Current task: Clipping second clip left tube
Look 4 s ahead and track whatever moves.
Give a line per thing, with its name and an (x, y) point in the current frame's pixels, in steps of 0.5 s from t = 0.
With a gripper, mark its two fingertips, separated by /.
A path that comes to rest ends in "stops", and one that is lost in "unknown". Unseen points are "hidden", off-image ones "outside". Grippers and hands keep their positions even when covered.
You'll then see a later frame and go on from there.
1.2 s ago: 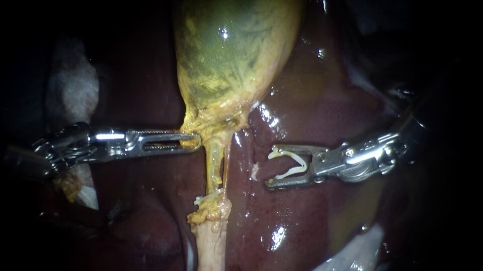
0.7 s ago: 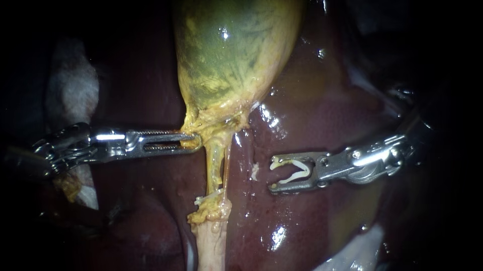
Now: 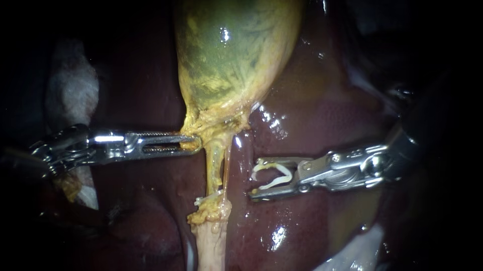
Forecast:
white surgical clip: (273, 175) (233, 178) (222, 181) (228, 182) (215, 186) (207, 188) (200, 193) stops
left gripper: (198, 140)/(201, 146) (194, 139)/(196, 145) (187, 137)/(189, 144) (187, 139)/(189, 145) (192, 141)/(193, 148) stops
right gripper: (257, 162)/(249, 196) (220, 164)/(207, 195) (210, 169)/(198, 197) (215, 171)/(205, 199) (203, 176)/(192, 201) (196, 179)/(186, 205) (186, 188)/(181, 199) stops

